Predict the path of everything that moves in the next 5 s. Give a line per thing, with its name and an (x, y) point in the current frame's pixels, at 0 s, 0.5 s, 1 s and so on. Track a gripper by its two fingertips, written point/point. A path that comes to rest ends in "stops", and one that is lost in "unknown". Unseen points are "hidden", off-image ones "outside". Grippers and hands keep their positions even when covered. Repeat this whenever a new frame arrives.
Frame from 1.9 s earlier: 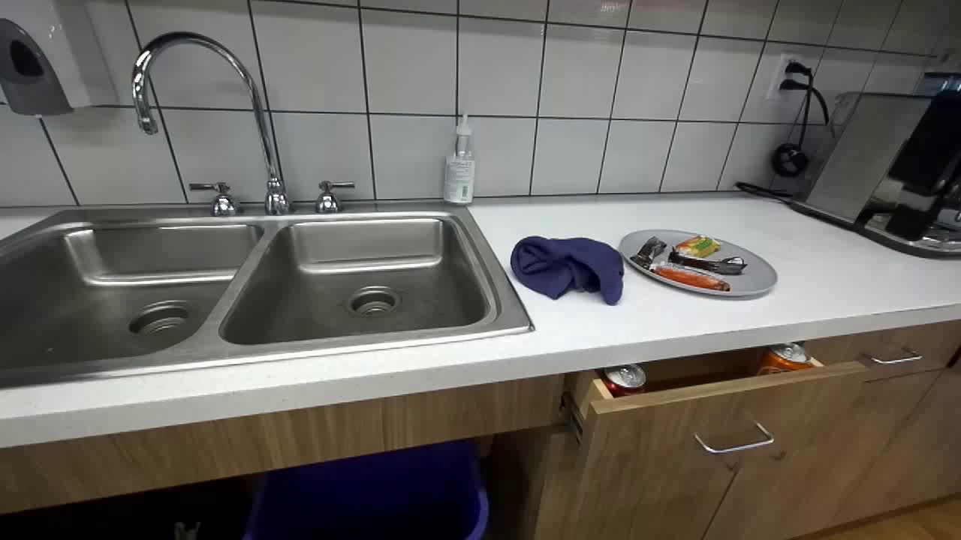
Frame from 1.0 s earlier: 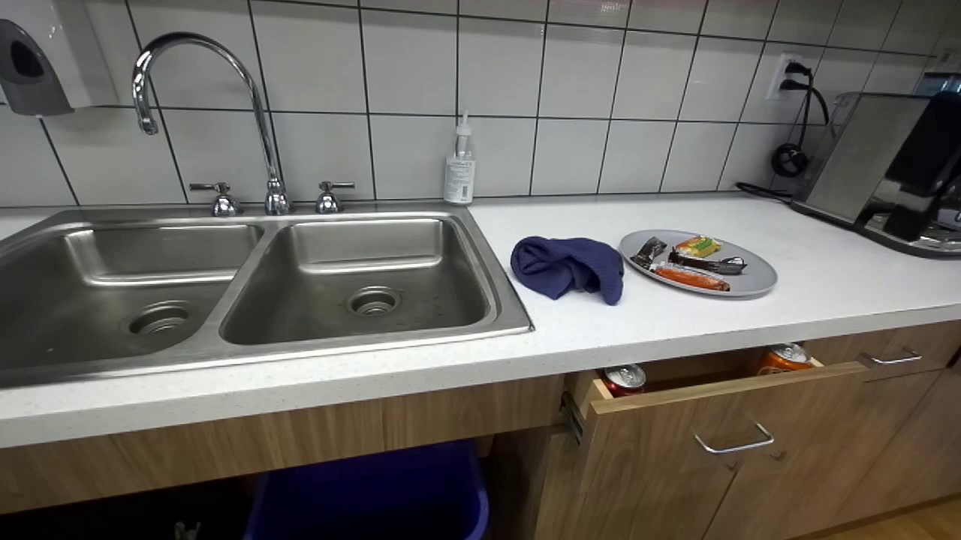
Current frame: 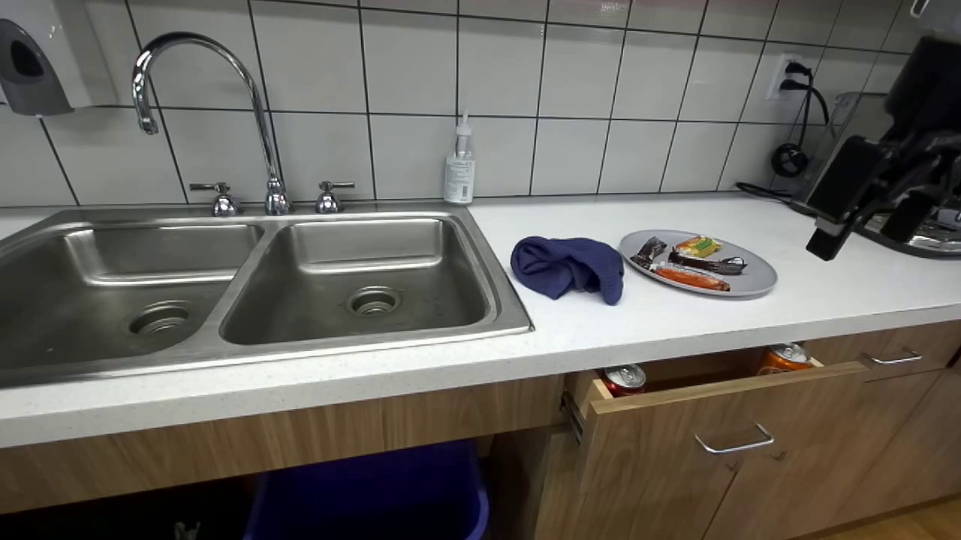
gripper: (885, 236)/(821, 254) (860, 263)/(798, 281) (841, 286)/(779, 302) (823, 312)/(763, 327) (804, 326)/(745, 342) (782, 334)/(724, 350) (764, 348)/(707, 363) (752, 355)/(697, 371) (737, 365)/(682, 379) (730, 378)/(673, 388) (735, 383)/(677, 393)

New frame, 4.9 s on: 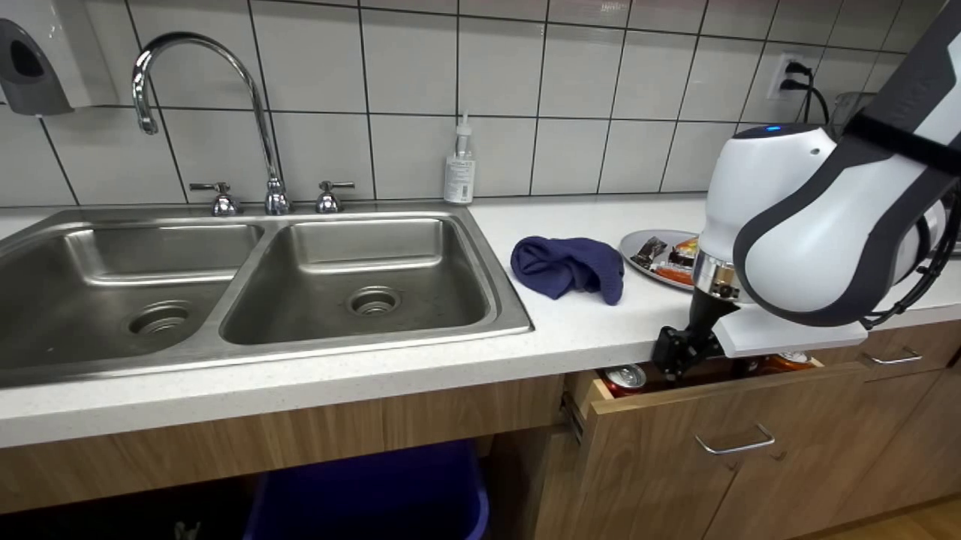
wooden drawer: (707, 388) (721, 404) (735, 419) (749, 435) (761, 449) stops
red soda can: (620, 390) (636, 407) (651, 427) (666, 448) (679, 467) stops
orange soda can: (779, 374) (802, 389) (822, 405) (842, 422) (859, 436) stops
gripper: (732, 380)/(675, 391) (754, 395)/(694, 406) (799, 422)/(733, 434) (860, 452)/(785, 464) (855, 399)/(779, 405) (866, 350)/(787, 356) (852, 298)/(777, 305) (832, 243)/(762, 252) (828, 220)/(771, 234) (826, 218)/(786, 237) (817, 217)/(782, 237)

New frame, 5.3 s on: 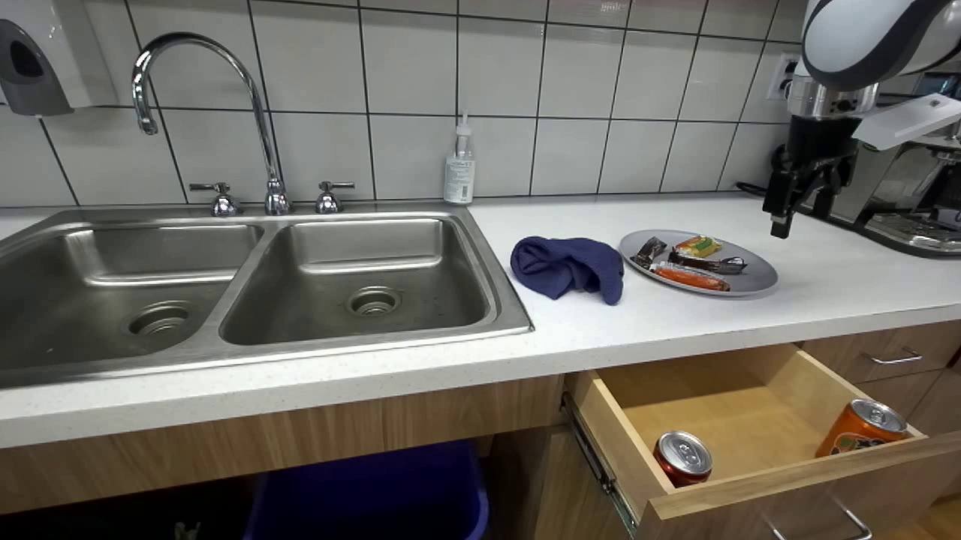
gripper: (817, 217)/(782, 237) (799, 218)/(768, 240) (771, 228)/(744, 252) (757, 235)/(735, 260) (742, 240)/(720, 264) (730, 242)/(709, 266) (727, 246)/(706, 270) (729, 253)/(708, 277) stops

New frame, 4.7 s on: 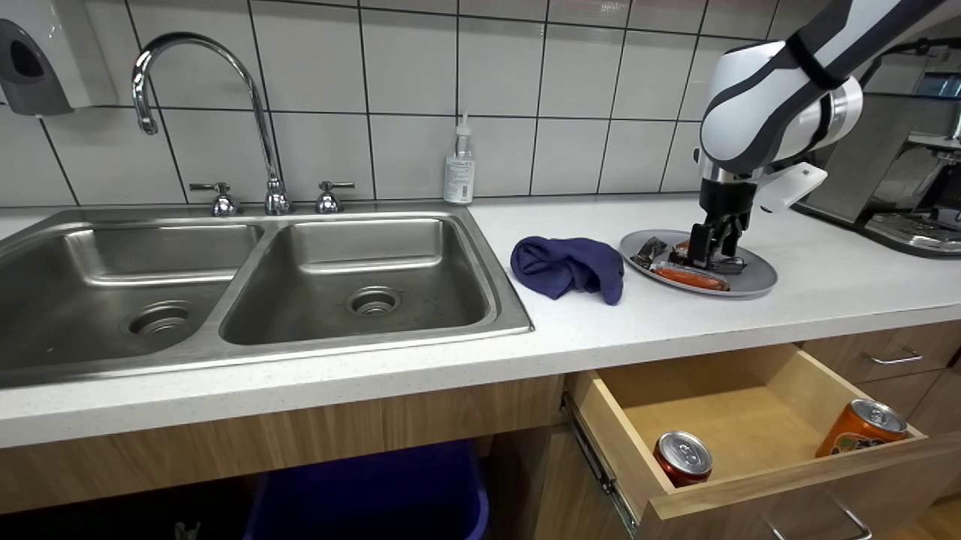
long dark brown snack bar: (707, 262) (707, 262) (709, 264) (712, 263) (712, 260) (714, 256) (721, 252) (736, 259) (756, 272) (773, 288) (789, 305)
gripper: (726, 255)/(704, 276) (726, 256)/(703, 275) (723, 263)/(706, 276) (715, 266)/(709, 270) (714, 265)/(709, 269) (715, 259)/(711, 263) (723, 255)/(719, 259) (736, 263)/(733, 268) (760, 275)/(759, 280) (779, 291)/(780, 296) (787, 309)/(790, 315)

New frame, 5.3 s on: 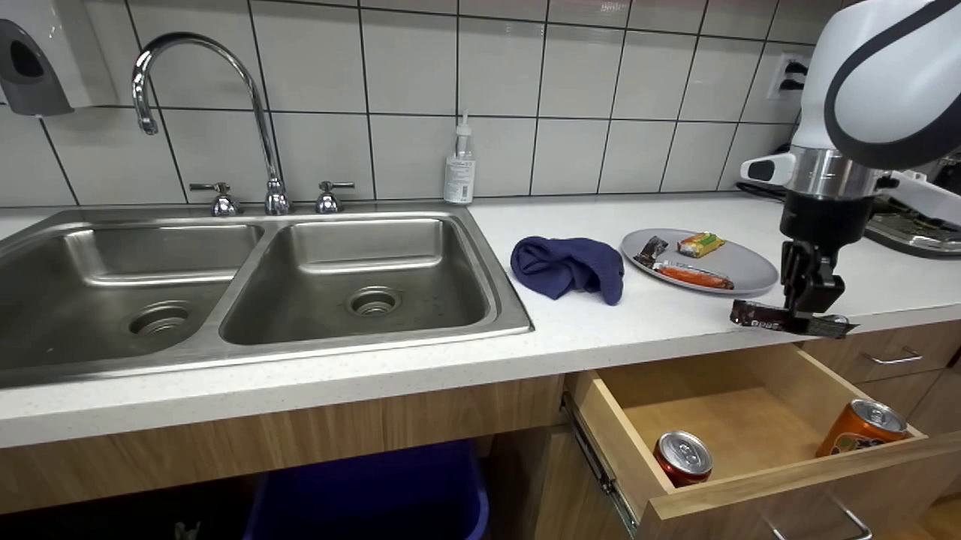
long dark brown snack bar: (793, 321) (796, 335) (799, 347) (786, 351) (776, 377) (766, 405) (758, 426) stops
gripper: (790, 324)/(794, 331) (795, 338)/(801, 345) (797, 349)/(804, 357) (785, 353)/(792, 360) (778, 356)/(785, 363) (770, 350)/(786, 366) (763, 335)/(800, 369) (763, 305)/(799, 339) (752, 271)/(781, 303) (728, 248)/(747, 276) (702, 245)/(713, 271)

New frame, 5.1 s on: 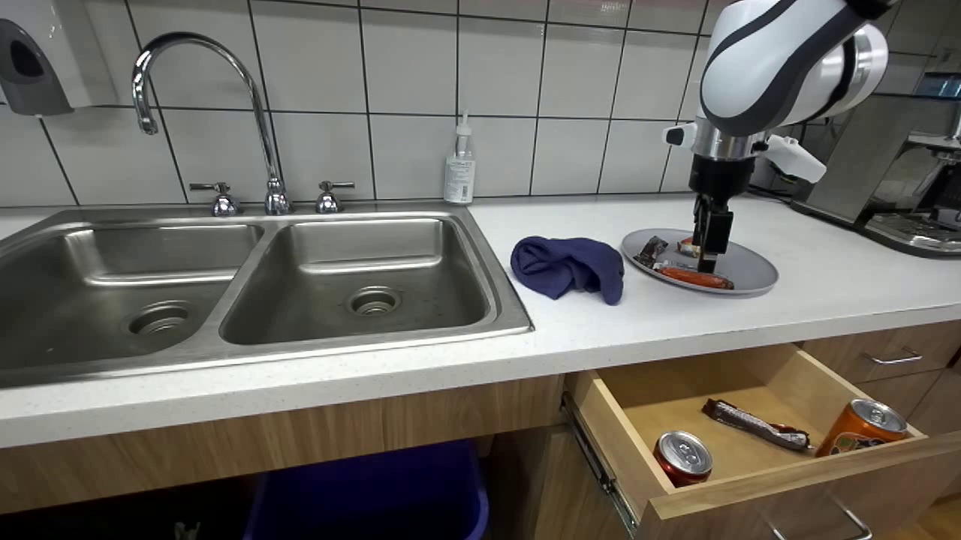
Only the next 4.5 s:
orange snack bar: (694, 276) (694, 276) (694, 276) (694, 276) (695, 274) (695, 273) (696, 268) (712, 277) (740, 296) (773, 318)
gripper: (697, 246)/(707, 271) (690, 253)/(695, 278) (690, 256)/(694, 280) (689, 262)/(692, 281) (690, 269)/(692, 279) (690, 268)/(691, 278) (690, 261)/(691, 271) (705, 269)/(708, 281) (730, 289)/(735, 303) (761, 309)/(772, 325)

